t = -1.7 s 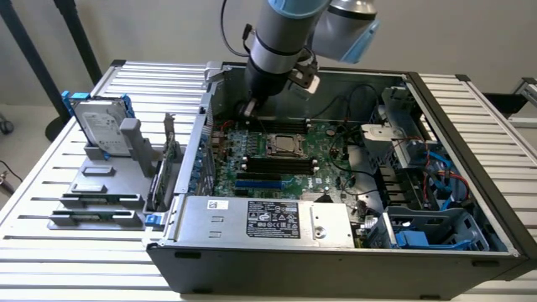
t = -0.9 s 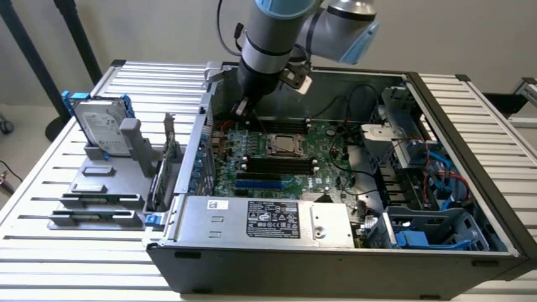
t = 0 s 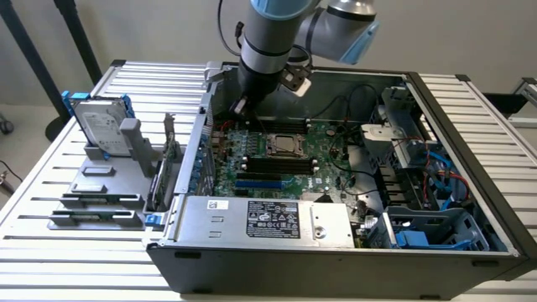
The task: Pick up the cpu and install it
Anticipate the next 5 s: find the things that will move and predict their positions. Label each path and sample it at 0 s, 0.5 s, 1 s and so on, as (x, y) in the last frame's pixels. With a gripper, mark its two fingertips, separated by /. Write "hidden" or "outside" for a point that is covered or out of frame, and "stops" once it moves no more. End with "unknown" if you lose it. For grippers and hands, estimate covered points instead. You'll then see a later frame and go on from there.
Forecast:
thin metal CPU socket lever: (261, 124) (261, 124) (261, 124) (262, 124) (263, 123) (263, 123) (265, 122) (266, 122) (267, 122) (268, 122) (275, 123)
gripper: (249, 116)/(249, 116) (250, 116)/(250, 116) (249, 115)/(249, 115) (249, 115)/(249, 115) (251, 115)/(251, 114) (253, 114)/(253, 114) (255, 113)/(255, 113) (257, 113)/(257, 113) (259, 113)/(259, 113) (263, 113)/(263, 112) (268, 112)/(268, 112)

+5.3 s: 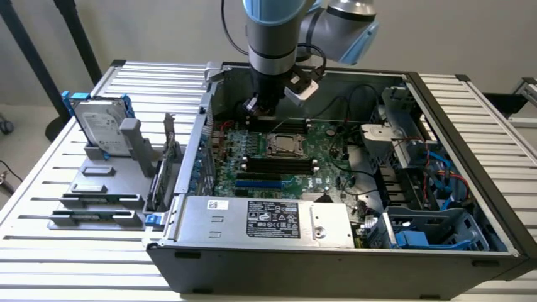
gripper: (270, 113)/(270, 113) (271, 115)/(271, 115) (271, 118)/(271, 118) (271, 122)/(271, 121) (270, 124)/(271, 124) (270, 126)/(270, 126) stops

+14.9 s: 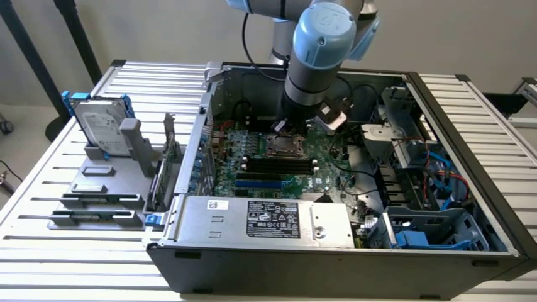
gripper: (291, 131)/(291, 131) (291, 131)/(291, 131) (291, 132)/(291, 132) (291, 130)/(291, 130) (290, 129)/(290, 129) (289, 130)/(289, 129) (289, 127)/(289, 127) (284, 126)/(284, 126) (276, 126)/(276, 126) stops

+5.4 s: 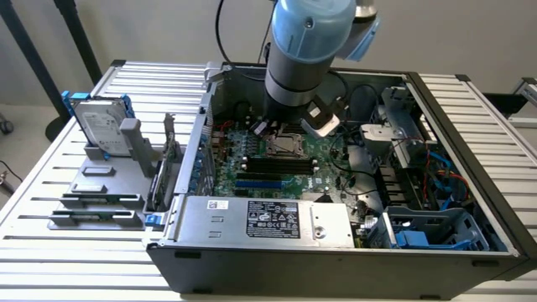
gripper: (276, 132)/(276, 132) (275, 136)/(275, 136) (273, 138)/(273, 137) (271, 139)/(271, 138) (270, 140)/(271, 140) (270, 142)/(270, 142) (270, 143)/(270, 143) (269, 145)/(269, 144) (268, 144)/(268, 144) stops

